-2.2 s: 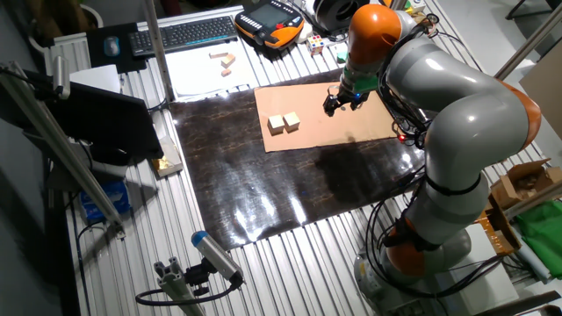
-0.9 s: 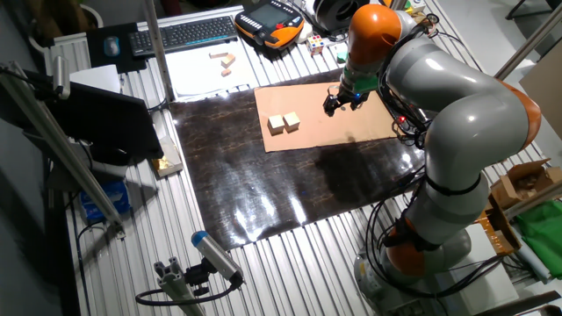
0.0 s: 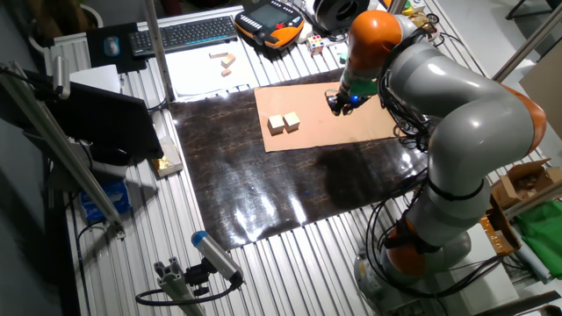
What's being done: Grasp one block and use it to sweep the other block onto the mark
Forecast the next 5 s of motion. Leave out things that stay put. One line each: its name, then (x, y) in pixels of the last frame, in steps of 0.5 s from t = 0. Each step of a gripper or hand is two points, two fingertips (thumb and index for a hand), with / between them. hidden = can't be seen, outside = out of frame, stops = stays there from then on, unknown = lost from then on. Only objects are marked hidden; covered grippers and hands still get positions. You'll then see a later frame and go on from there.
human hand: outside outside outside outside (189, 12)/(181, 16) (191, 12)/(184, 16) (190, 12)/(183, 16) (206, 8)/(199, 12) outside outside outside
gripper: (335, 113)/(343, 112) (334, 115)/(334, 115) (327, 119)/(327, 119) (321, 124)/(321, 124) (316, 127)/(316, 127) (311, 127)/(311, 127) (309, 126)/(310, 126) (310, 126)/(310, 126) (310, 126)/(310, 126) (309, 126)/(310, 126) (298, 123)/(298, 123)

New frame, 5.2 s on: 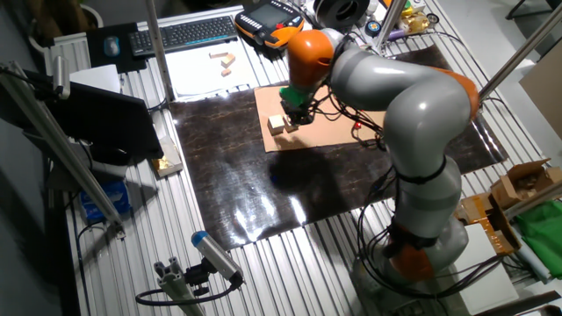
gripper: (294, 123)/(294, 123) (284, 121)/(284, 122) (280, 119)/(281, 119) (279, 119)/(279, 119) (278, 119)/(278, 120) (278, 120)/(279, 120) (279, 119)/(279, 119) (277, 119)/(278, 119) (274, 116)/(278, 121) (271, 111)/(279, 124) (269, 110)/(280, 128)

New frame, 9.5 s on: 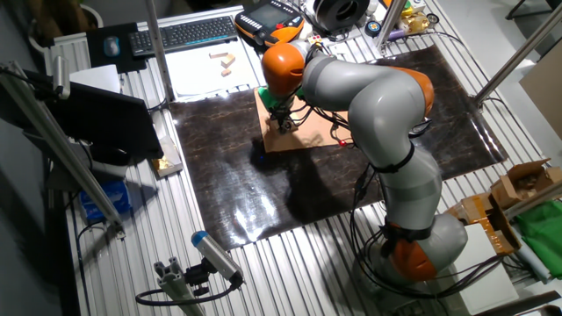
wooden cube: (277, 124) (277, 123) (278, 123) (280, 122) (281, 122) (282, 122) (283, 122) (284, 122) (286, 121) stops
wooden cube: (292, 121) (292, 121) (293, 121) (295, 120) (296, 120) (297, 120) (298, 119) (299, 119) (301, 119) stops
gripper: (274, 118)/(280, 129) (275, 118)/(281, 129) (277, 118)/(282, 129) (278, 118)/(284, 129) (280, 118)/(286, 129) (281, 118)/(287, 129) (282, 118)/(288, 128) (283, 118)/(289, 128) stops

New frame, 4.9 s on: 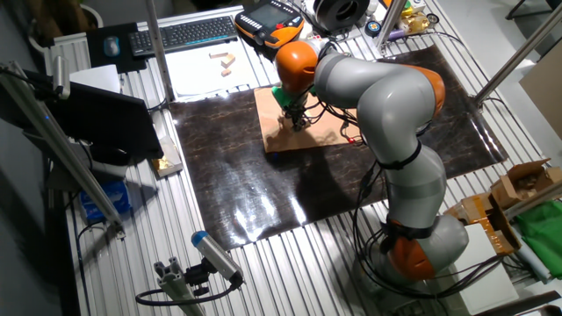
wooden cube: (289, 121) (291, 121) (292, 121) (293, 120) (294, 120) (295, 120) (296, 119) (298, 119) stops
wooden cube: (304, 118) (305, 118) (306, 118) (308, 118) (309, 117) (310, 117) (311, 117) (312, 117) stops
gripper: (287, 117)/(293, 127) (289, 117)/(296, 127) (290, 116)/(297, 127) (291, 115)/(298, 126) (292, 115)/(299, 126) (293, 115)/(300, 125) (294, 114)/(301, 124) (296, 114)/(303, 124) stops

